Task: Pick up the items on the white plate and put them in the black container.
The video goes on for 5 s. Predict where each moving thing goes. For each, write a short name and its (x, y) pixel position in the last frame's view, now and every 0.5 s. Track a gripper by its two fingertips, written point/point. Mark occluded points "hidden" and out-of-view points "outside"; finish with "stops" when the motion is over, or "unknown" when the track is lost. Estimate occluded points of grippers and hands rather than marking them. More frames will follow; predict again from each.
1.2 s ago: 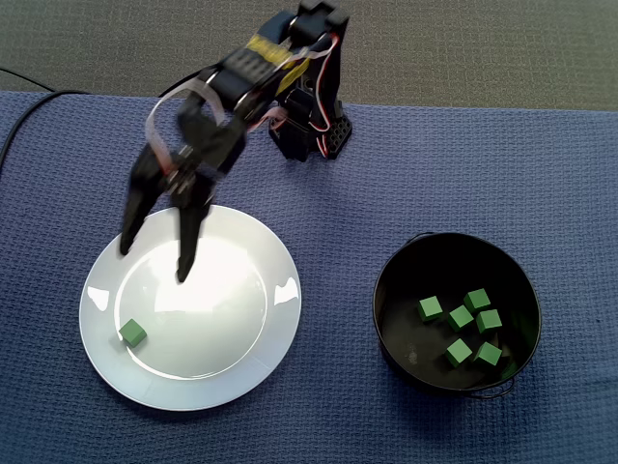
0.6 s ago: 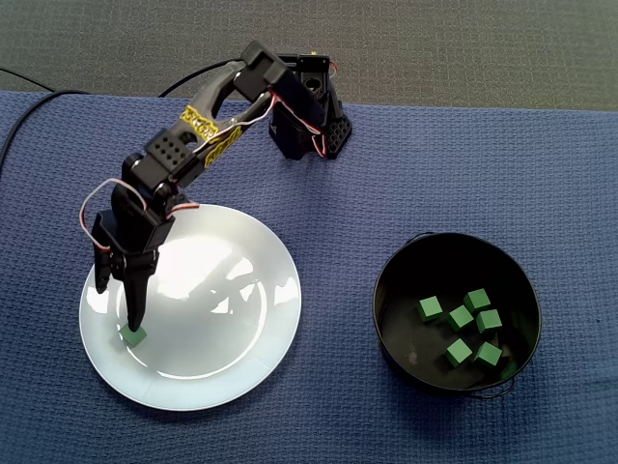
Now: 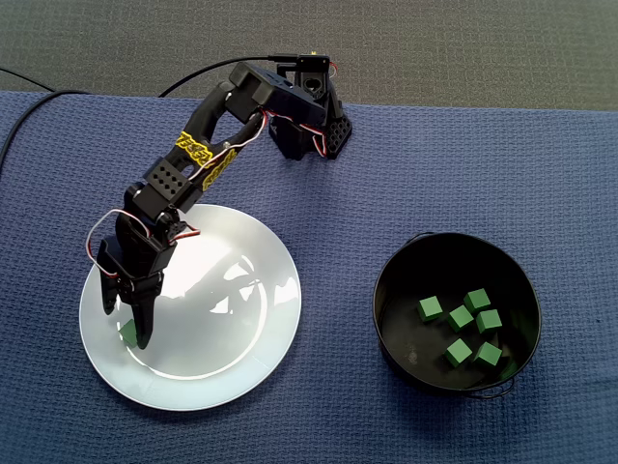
green cube: (132, 334) (132, 334) (125, 328) (269, 251) (413, 175) (434, 285) (449, 325) (446, 335) stops
green cube: (458, 353) (458, 353) (458, 353) (458, 353) (458, 353) (458, 353) (458, 353) (467, 372) stops
gripper: (104, 315)/(120, 344) (116, 325)/(131, 348) (119, 328)/(120, 330) (80, 274)/(80, 277) (401, 190)/(405, 189) (425, 292)/(429, 292) (428, 296)/(455, 296) (368, 233)/(384, 231) (319, 182)/(319, 182) (305, 209)/(305, 209) (301, 204)/(305, 204)

